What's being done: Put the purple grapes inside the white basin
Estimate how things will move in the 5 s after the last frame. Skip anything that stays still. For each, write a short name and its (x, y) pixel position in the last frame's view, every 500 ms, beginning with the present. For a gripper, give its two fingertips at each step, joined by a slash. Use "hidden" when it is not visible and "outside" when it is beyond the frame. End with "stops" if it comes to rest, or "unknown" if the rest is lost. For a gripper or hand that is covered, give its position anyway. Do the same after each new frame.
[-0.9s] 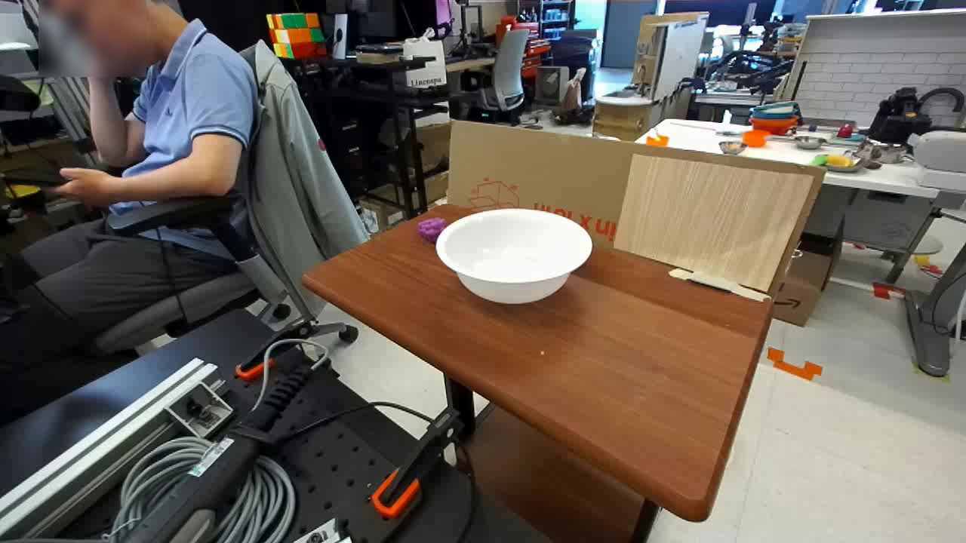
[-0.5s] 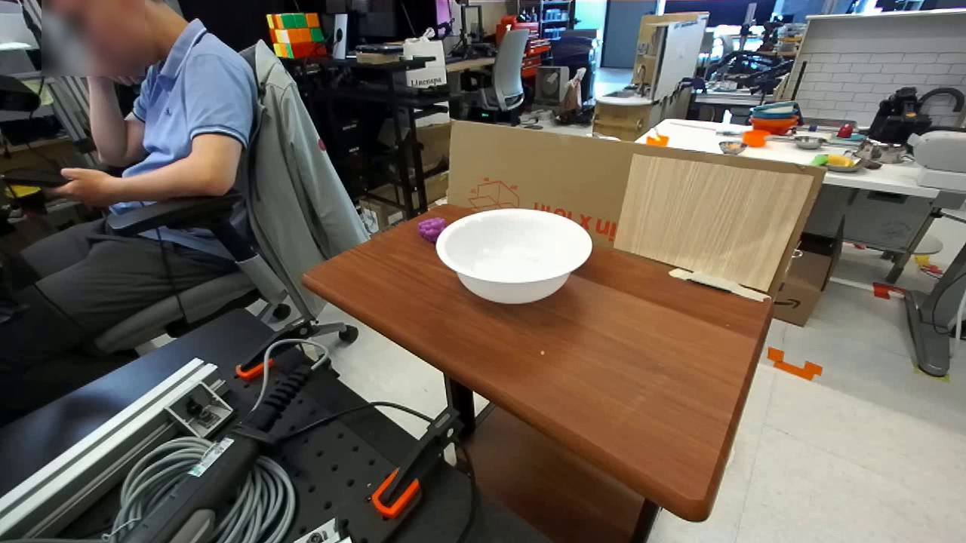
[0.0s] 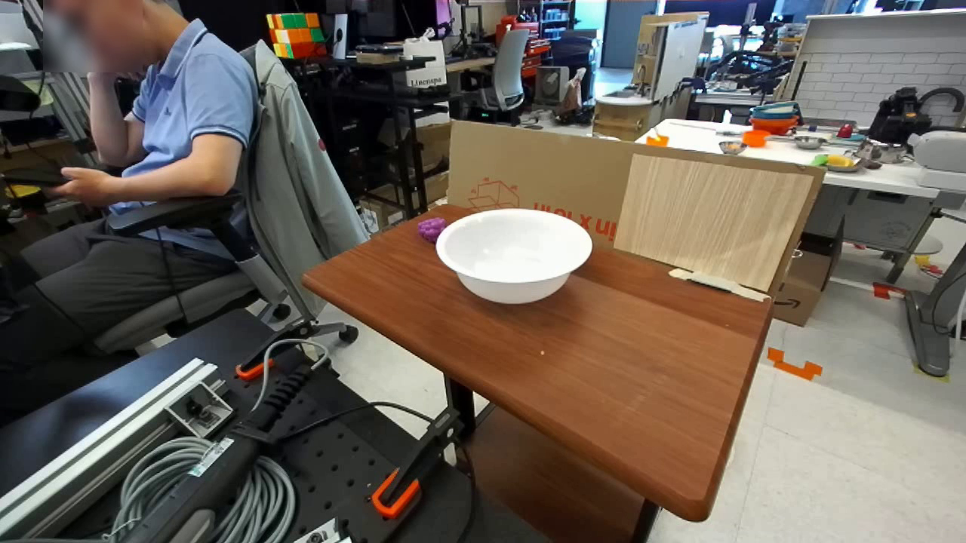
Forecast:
black robot gripper: outside outside outside (332, 51)/(414, 36) (348, 90)/(424, 76) (369, 140)/(437, 126) (373, 150)/(435, 138) (365, 158)/(422, 146) (361, 187)/(421, 176) (398, 225)/(452, 216) (410, 231)/(456, 222)

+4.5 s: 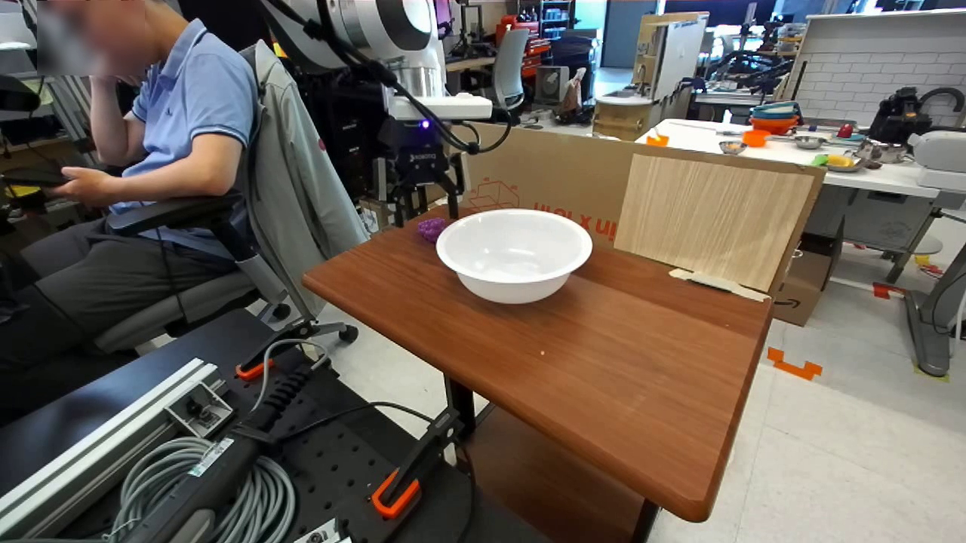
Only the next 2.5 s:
purple grapes: (433, 229) (437, 228) (440, 227) (443, 218) (462, 174) (496, 192)
black robot gripper: (400, 228)/(454, 219) (411, 231)/(456, 223) (421, 235)/(458, 227) (431, 230)/(460, 224) (450, 193)/(481, 187) (481, 214)/(517, 213)

